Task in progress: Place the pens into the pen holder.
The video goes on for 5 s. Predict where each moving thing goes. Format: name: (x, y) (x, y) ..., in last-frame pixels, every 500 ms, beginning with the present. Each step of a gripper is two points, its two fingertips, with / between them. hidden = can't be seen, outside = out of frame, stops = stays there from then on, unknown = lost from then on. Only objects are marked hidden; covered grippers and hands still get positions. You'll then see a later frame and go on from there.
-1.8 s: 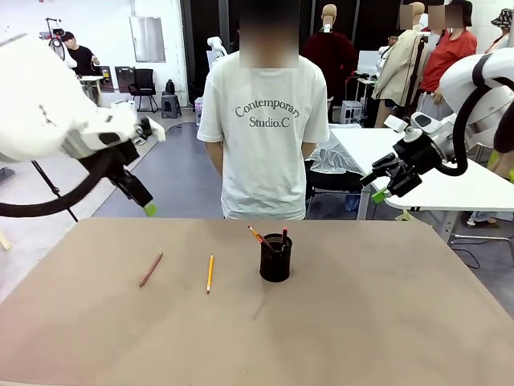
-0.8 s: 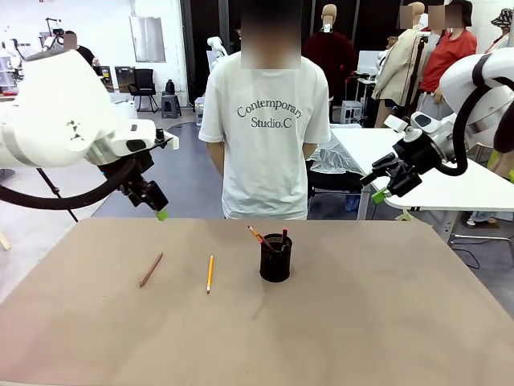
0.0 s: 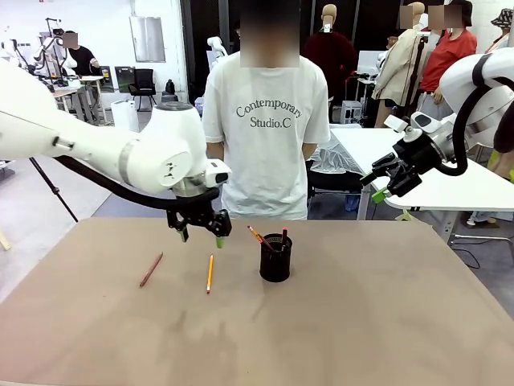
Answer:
yellow pencil: (210, 273) (210, 273) (210, 273) (210, 273) (210, 273) (210, 273) (210, 273) (208, 274) (207, 270) (207, 258) (212, 234)
robot's left gripper: (218, 244)/(186, 238) (230, 250)/(198, 245) (229, 254)/(198, 249) (226, 255)/(196, 252) (228, 258)/(198, 256) (227, 263)/(197, 261) (220, 267)/(198, 266) (213, 267)/(206, 266) (217, 269)/(215, 269) (217, 254)/(215, 254) (220, 224)/(219, 224)

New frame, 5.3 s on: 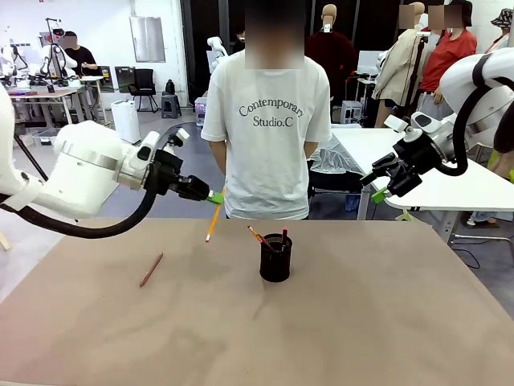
yellow pencil: (216, 214) (221, 202) (220, 199) (247, 195) (270, 187) (280, 179) (280, 187) (281, 201) (281, 214) (279, 225) (282, 235)
robot's left gripper: (223, 202)/(222, 202) (224, 188)/(223, 189) (223, 187)/(223, 187) (249, 191)/(249, 190) (276, 172)/(276, 170) (282, 169)/(282, 167) (282, 183)/(282, 182) (284, 195)/(284, 194) (284, 204)/(284, 202) (283, 217)/(283, 215) (281, 219)/(282, 210)

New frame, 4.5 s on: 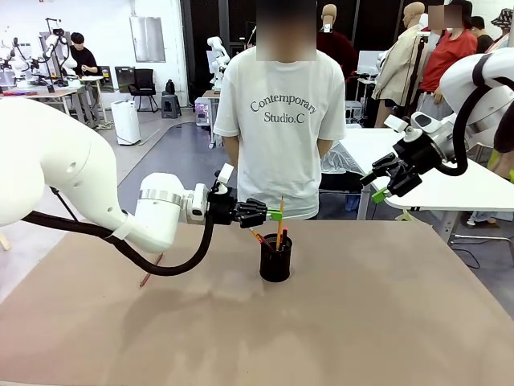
yellow pencil: (279, 225) (282, 235) (285, 246) stops
robot's left gripper: (283, 217)/(283, 215) (281, 219)/(282, 210) (276, 218)/(278, 202) (276, 219)/(278, 203) (254, 211)/(256, 198) (216, 209)/(209, 198) (185, 228)/(170, 218) (168, 236)/(150, 229) (170, 236)/(151, 228) (168, 245)/(142, 239) (169, 256)/(142, 250)

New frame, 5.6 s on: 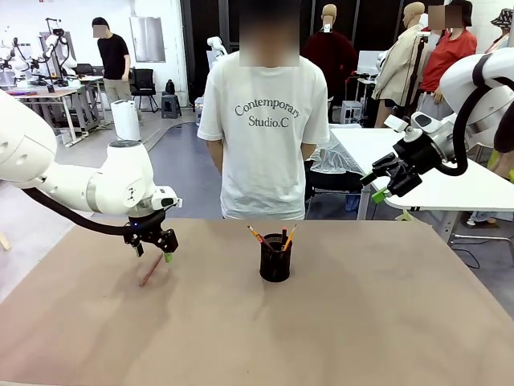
reddish-brown pencil: (151, 270) (151, 270) (150, 270) (161, 260) (171, 233) (173, 210) (175, 190) (187, 191) (236, 199) (262, 196) (279, 197)
robot's left gripper: (168, 261)/(142, 255) (163, 265)/(149, 262) (158, 264)/(155, 263) (167, 258)/(164, 258) (181, 224)/(180, 224) (179, 192)/(179, 191) (178, 182)/(179, 181) (192, 184)/(192, 183) (238, 193)/(239, 191) (267, 187)/(268, 184) (282, 190)/(283, 188)

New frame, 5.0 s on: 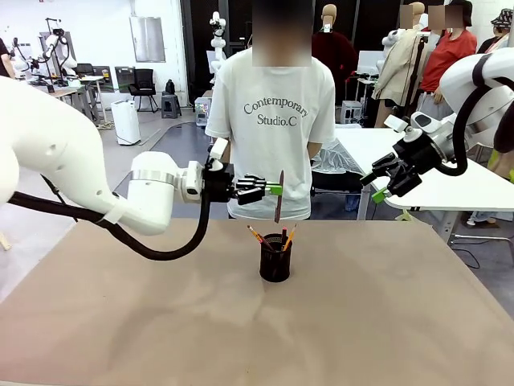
reddish-brown pencil: (279, 197) (282, 199) (281, 211) (279, 223) (274, 233) (269, 242) (267, 246) stops
robot's left gripper: (282, 190)/(283, 188) (285, 194)/(285, 192) (285, 213)/(285, 211) (284, 215)/(284, 213) (281, 219)/(283, 209) (276, 221)/(279, 205) (276, 221)/(278, 205) (273, 224)/(276, 208) (239, 223)/(244, 207) (195, 227)/(200, 210) (175, 221)/(179, 203)

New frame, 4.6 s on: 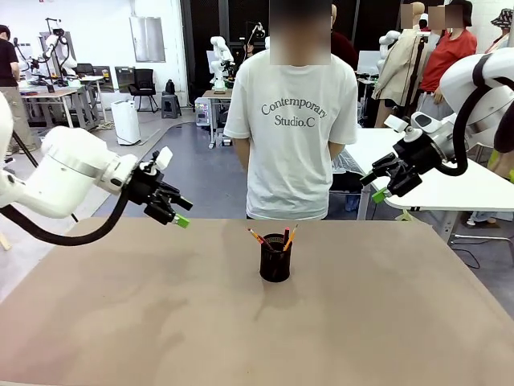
robot's left gripper: (189, 225)/(193, 208) (173, 220)/(177, 202) (170, 212)/(174, 194) stops

